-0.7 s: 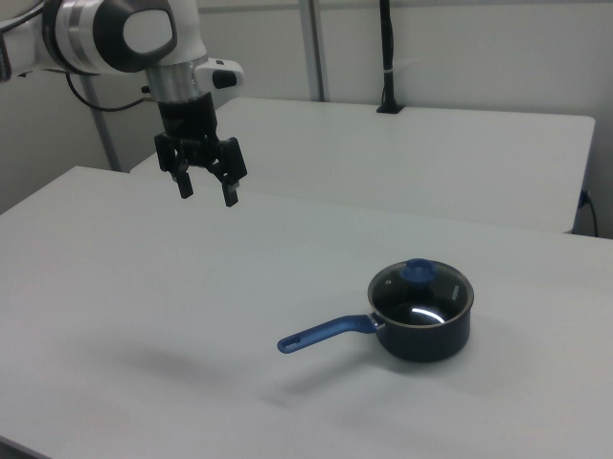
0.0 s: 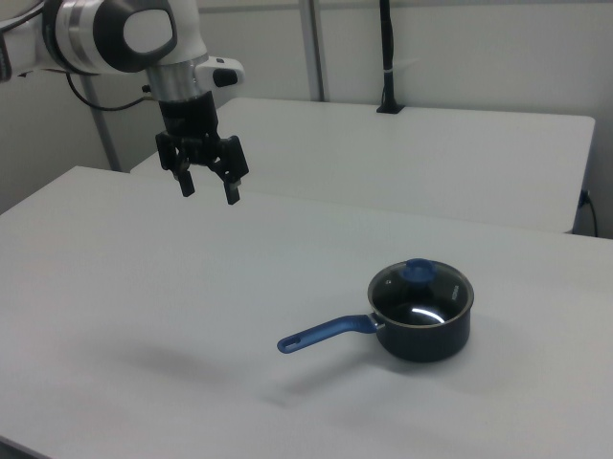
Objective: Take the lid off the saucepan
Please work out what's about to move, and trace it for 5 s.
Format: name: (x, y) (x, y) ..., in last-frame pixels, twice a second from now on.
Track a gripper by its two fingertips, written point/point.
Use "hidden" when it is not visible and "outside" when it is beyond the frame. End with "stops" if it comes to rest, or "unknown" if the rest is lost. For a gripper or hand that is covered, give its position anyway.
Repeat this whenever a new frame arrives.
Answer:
glass lid with blue knob: (420, 292) (420, 292) (420, 292) (420, 292) (420, 292) (419, 291) (418, 290) (418, 289) (413, 287) (326, 261) (259, 256)
robot gripper: (189, 194)/(234, 203) (261, 210)/(308, 222) (327, 227)/(374, 241) (359, 245)/(407, 261) (391, 263)/(439, 280) (396, 266)/(436, 281) (399, 269)/(434, 282) (398, 270)/(433, 284) (393, 271)/(429, 284) (309, 248)/(338, 257) (242, 242)/(268, 249)

